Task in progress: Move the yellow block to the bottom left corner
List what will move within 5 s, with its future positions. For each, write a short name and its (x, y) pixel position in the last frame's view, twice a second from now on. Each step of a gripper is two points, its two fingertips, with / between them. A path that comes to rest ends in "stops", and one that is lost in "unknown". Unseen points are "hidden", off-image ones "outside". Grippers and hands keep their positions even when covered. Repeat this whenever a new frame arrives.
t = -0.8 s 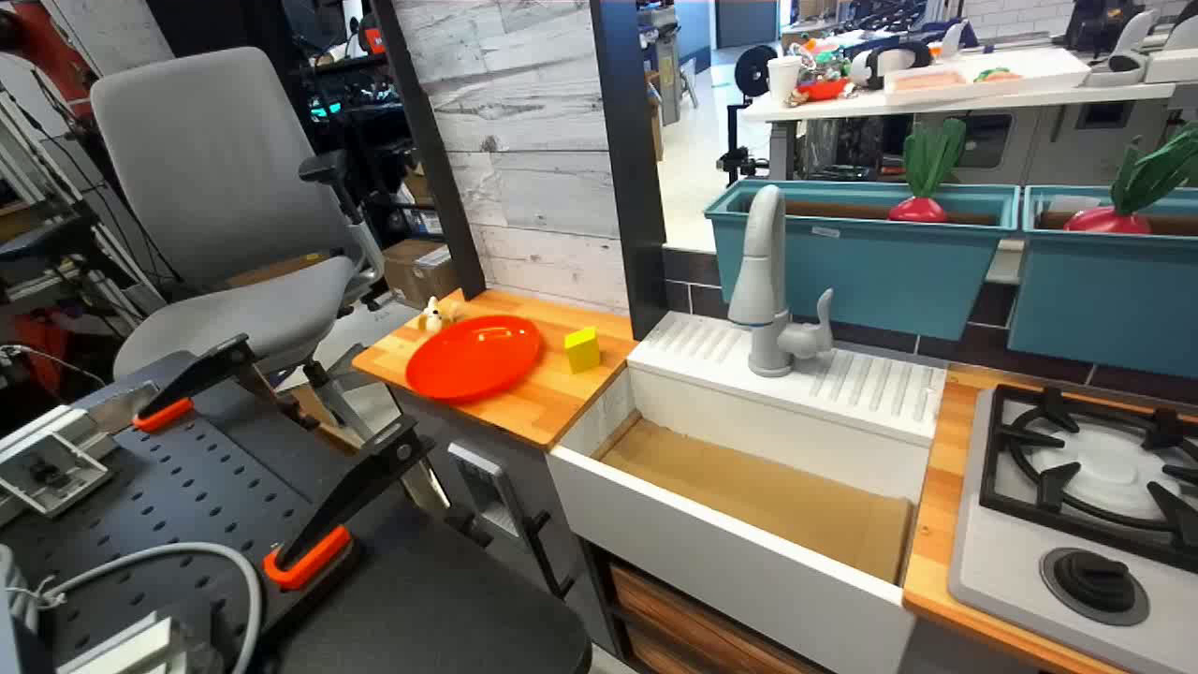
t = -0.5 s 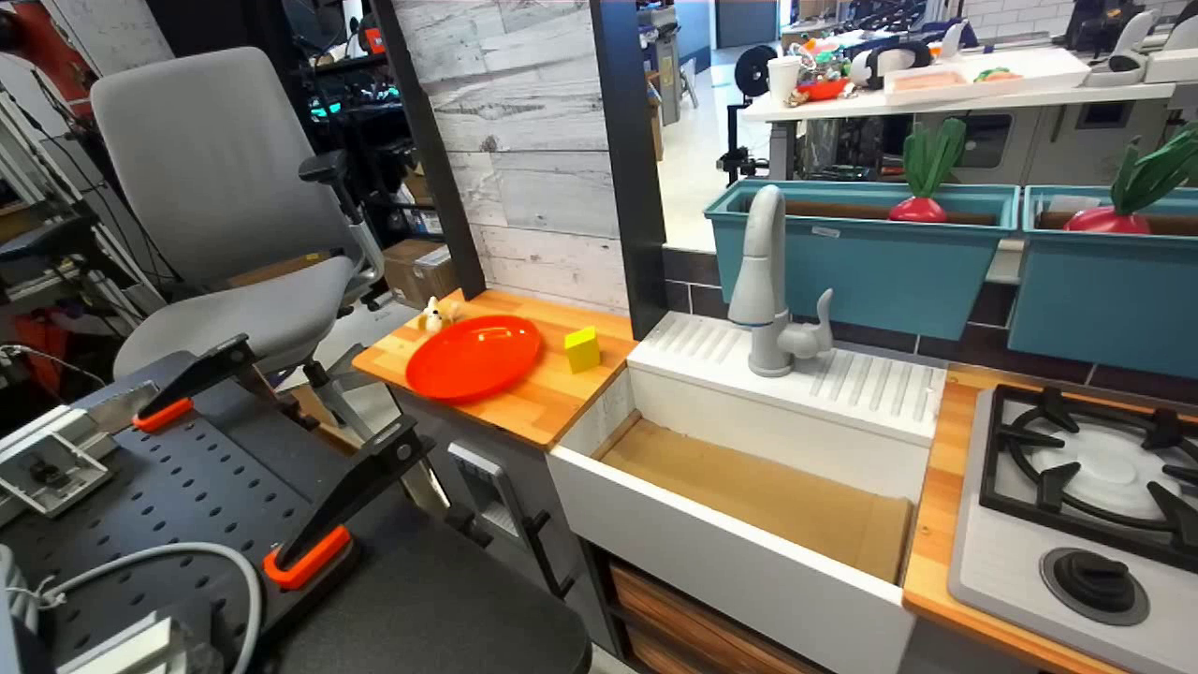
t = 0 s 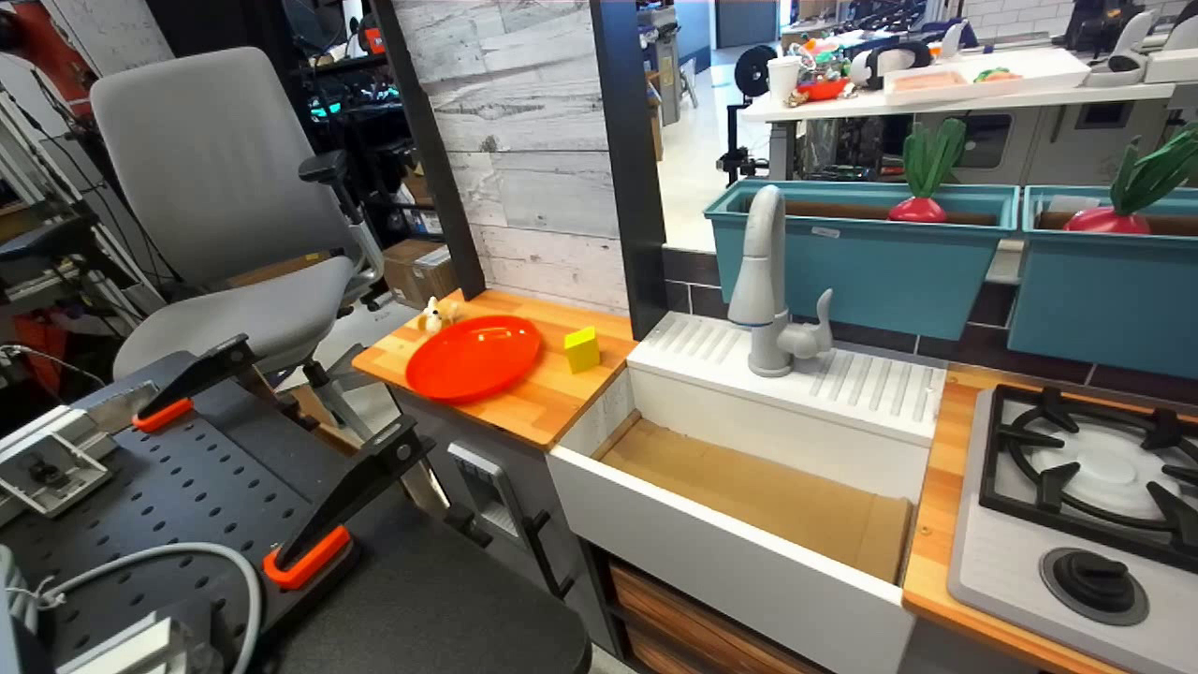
yellow block: (582, 348) (582, 348) (582, 348) (582, 348) (582, 348) (582, 348) (582, 348) (582, 348) (582, 347) (567, 335) (518, 312)
gripper: outside (327, 44)/(298, 19) (521, 162)/(494, 120) (579, 199)/(551, 156) (570, 236)/(551, 189) (563, 313)/(554, 265) (575, 349)/(569, 303) (582, 359)/(579, 318) (584, 354)/(582, 338) (575, 348)/(573, 334) (517, 309)/(514, 295)

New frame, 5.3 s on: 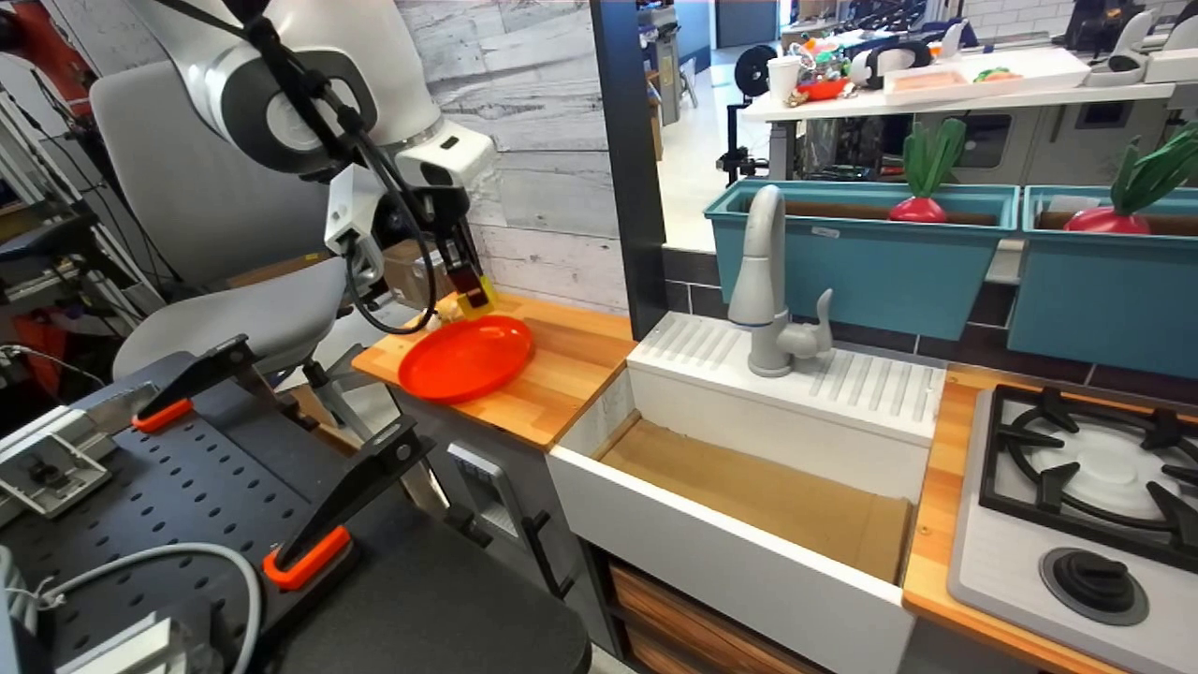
yellow block: (477, 298) (439, 315) (412, 333) (402, 336) (403, 333) (416, 319) (409, 308) (398, 313) (399, 329) (404, 339) (404, 339)
red plate: (466, 358) (466, 358) (455, 351) (439, 344) (427, 348) (427, 373) stops
gripper: (479, 303)/(475, 291) (444, 318)/(438, 307) (414, 336)/(408, 326) (398, 341)/(391, 332) (403, 337)/(396, 328) (423, 319)/(416, 309) (411, 310)/(405, 300) (399, 312)/(392, 302) (403, 334)/(397, 323) (412, 339)/(399, 317) (403, 327)/(384, 298)

